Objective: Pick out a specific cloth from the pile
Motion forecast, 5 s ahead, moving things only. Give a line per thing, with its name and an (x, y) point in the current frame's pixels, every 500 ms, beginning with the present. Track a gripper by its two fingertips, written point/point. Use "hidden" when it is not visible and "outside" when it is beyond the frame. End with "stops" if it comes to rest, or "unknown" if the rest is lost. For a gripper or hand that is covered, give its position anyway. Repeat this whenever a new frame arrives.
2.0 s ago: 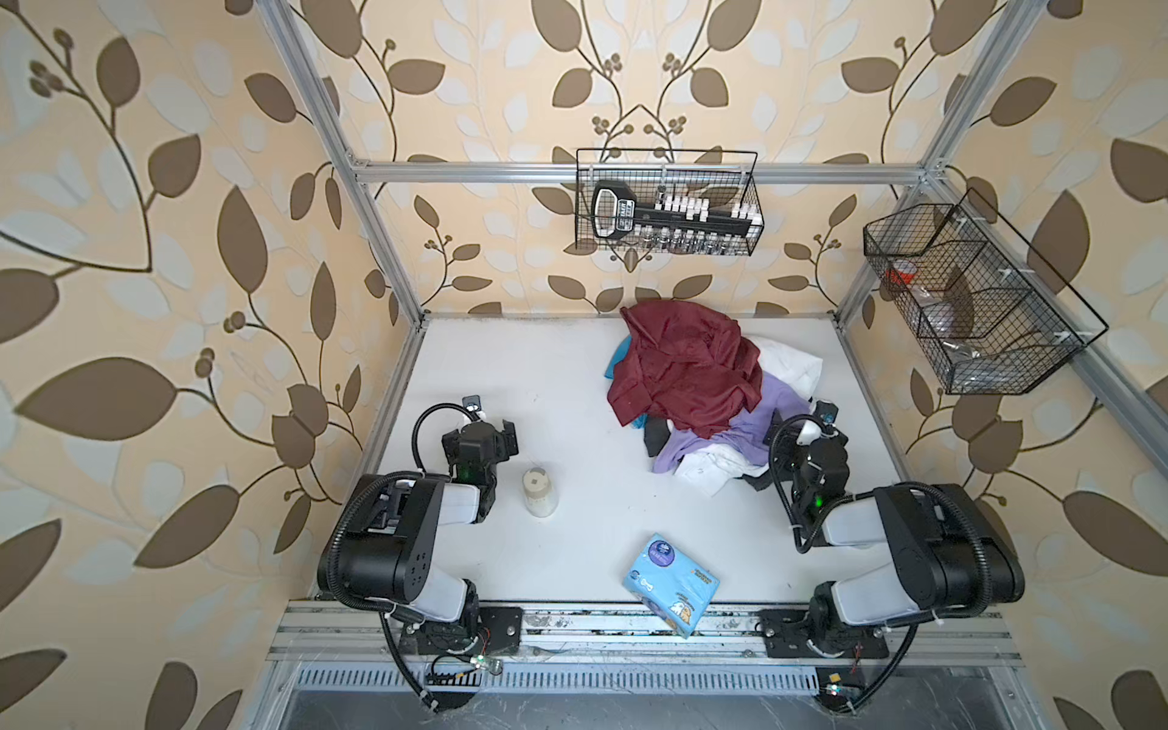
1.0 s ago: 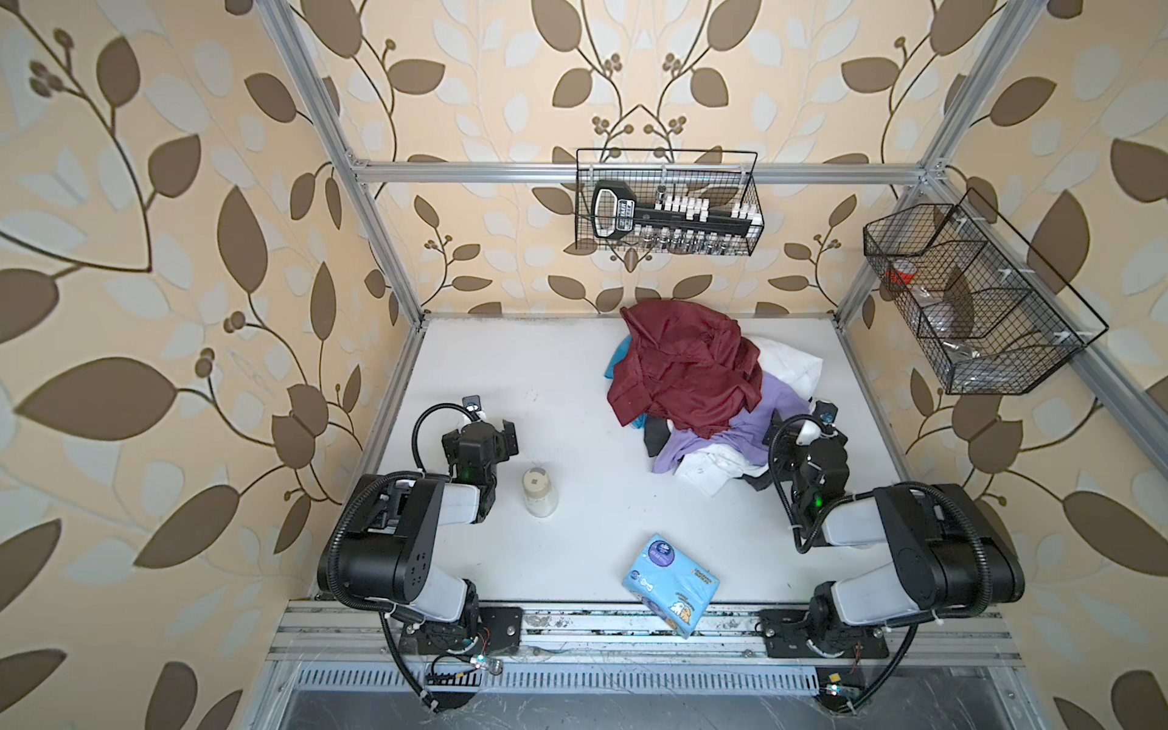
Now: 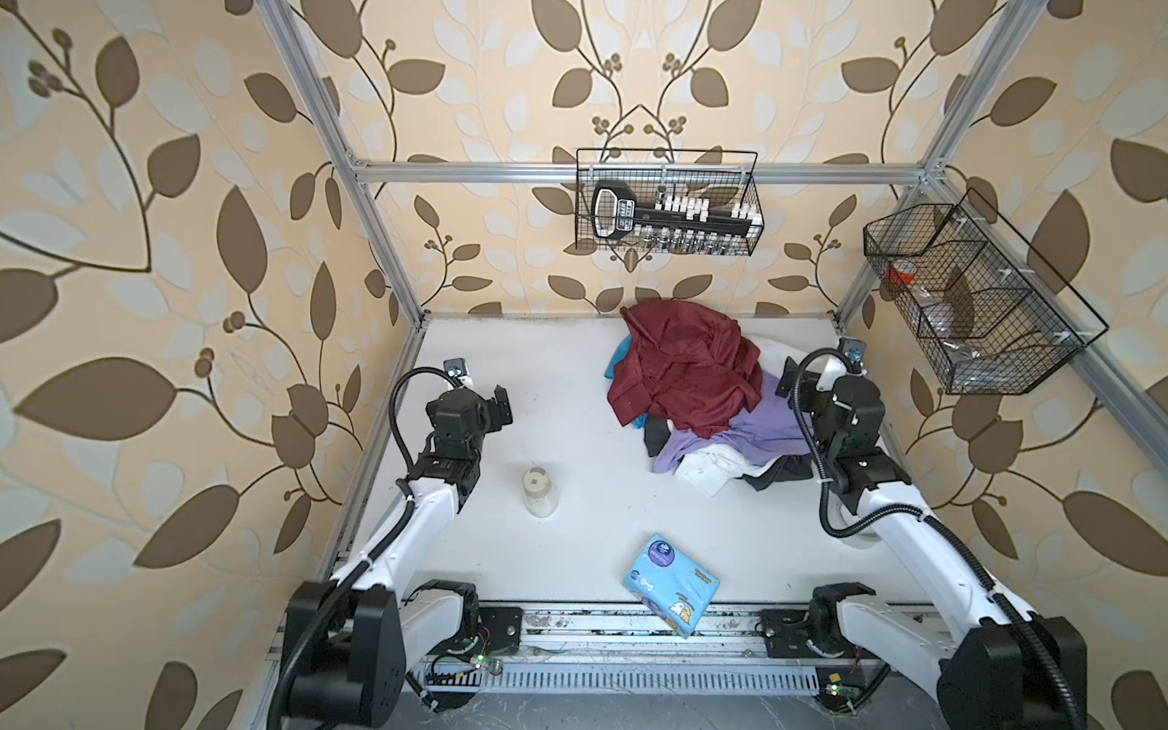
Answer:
lavender cloth: (737, 422) (737, 422) (737, 422) (737, 422) (740, 421) (750, 418) (769, 399) (791, 366) (833, 326) (812, 313) (697, 340)
left gripper: (502, 387)/(485, 398) (557, 422)/(538, 425) (560, 427)/(542, 429) stops
right gripper: (788, 358)/(810, 367) (673, 420)/(692, 412) (648, 445)/(655, 427) (653, 458)/(655, 438) (660, 444)/(663, 437) (676, 422)/(679, 418) (738, 358)/(742, 355) (825, 262)/(832, 260) (964, 104)/(977, 101) (939, 61)/(952, 58) (740, 130)/(749, 128)

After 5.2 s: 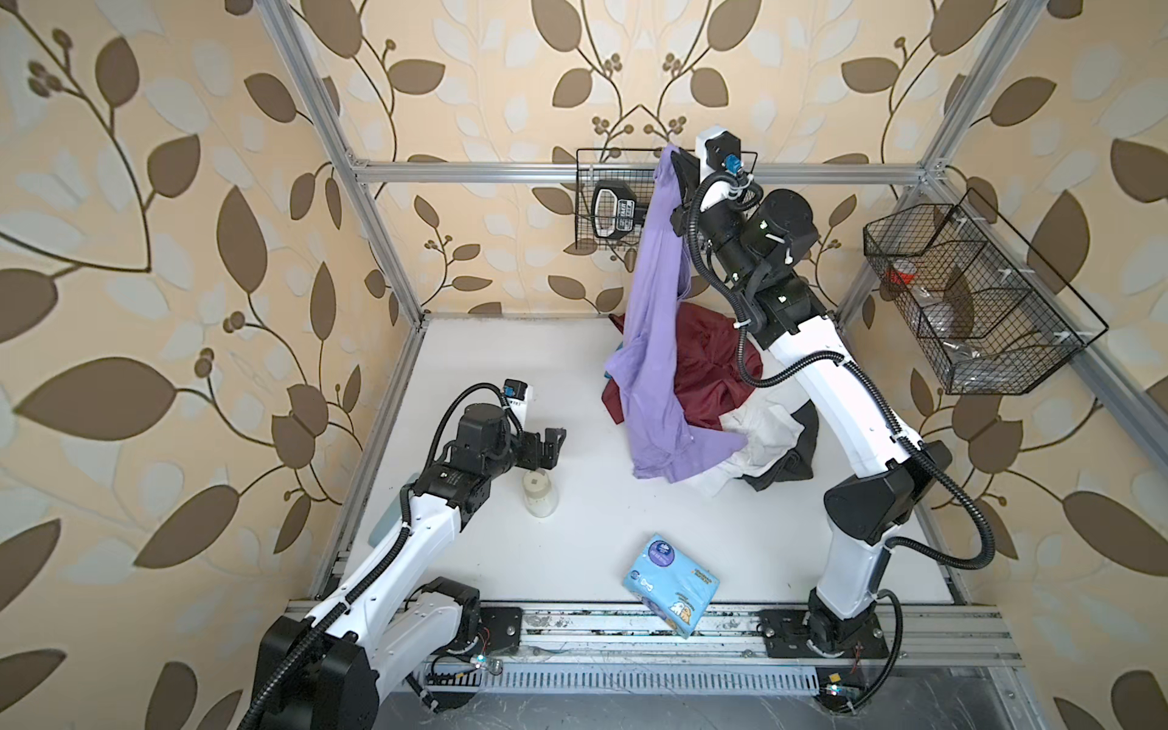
lavender cloth: (659, 349) (648, 409) (647, 421) (646, 420) (647, 419) (650, 415) (654, 398) (600, 348) (532, 363) (516, 397) (517, 401)
left gripper: (564, 431)/(546, 433) (564, 431)/(546, 433) (564, 431)/(546, 433) (564, 431)/(546, 433) (564, 431)/(546, 433) (565, 432)/(547, 433) (564, 430)/(545, 431) (552, 421)/(535, 426) (530, 415)/(515, 426) stops
right gripper: (673, 153)/(681, 151) (643, 312)/(655, 305) (618, 399)/(628, 380) (617, 451)/(620, 424) (621, 452)/(625, 436) (627, 424)/(630, 418) (637, 373)/(641, 369) (599, 304)/(603, 301) (537, 327)/(540, 323) (528, 386)/(535, 376) (539, 411)/(546, 396)

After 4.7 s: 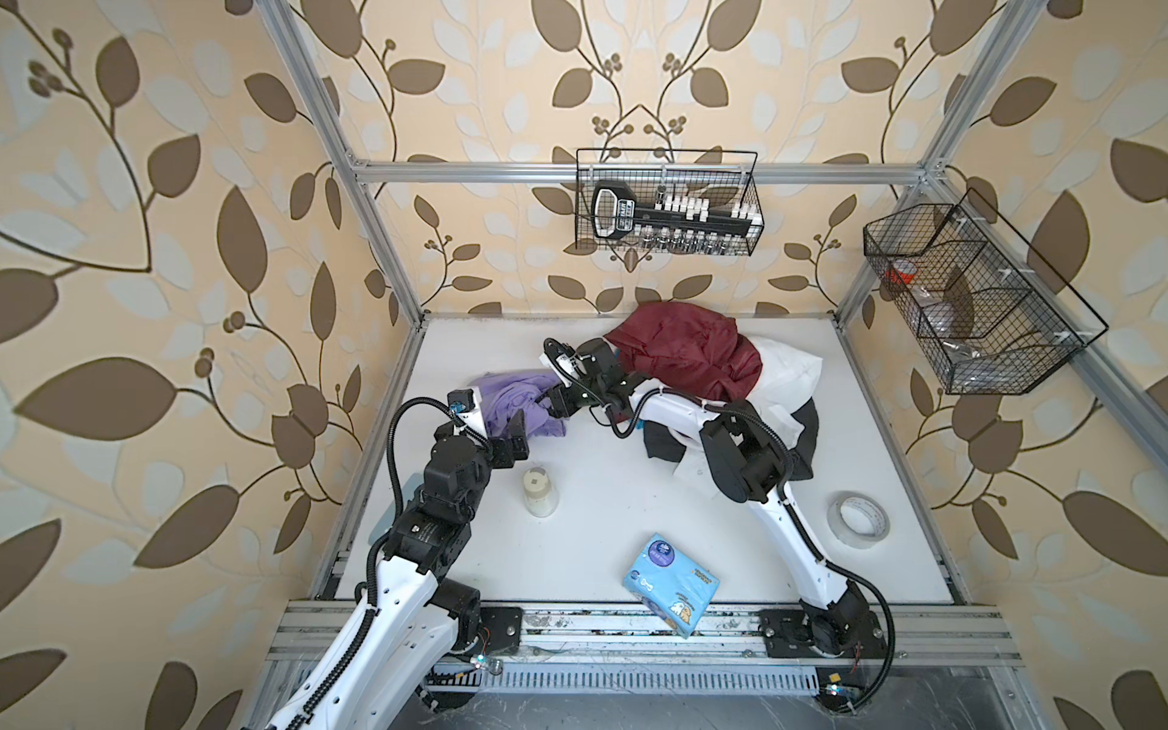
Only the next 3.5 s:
right gripper: (538, 403)/(548, 391) (540, 416)/(545, 400) (531, 412)/(537, 398) (551, 412)/(560, 398) (721, 391)/(739, 387) (752, 407)/(772, 408) (765, 417)/(787, 421) (759, 420)/(781, 423)

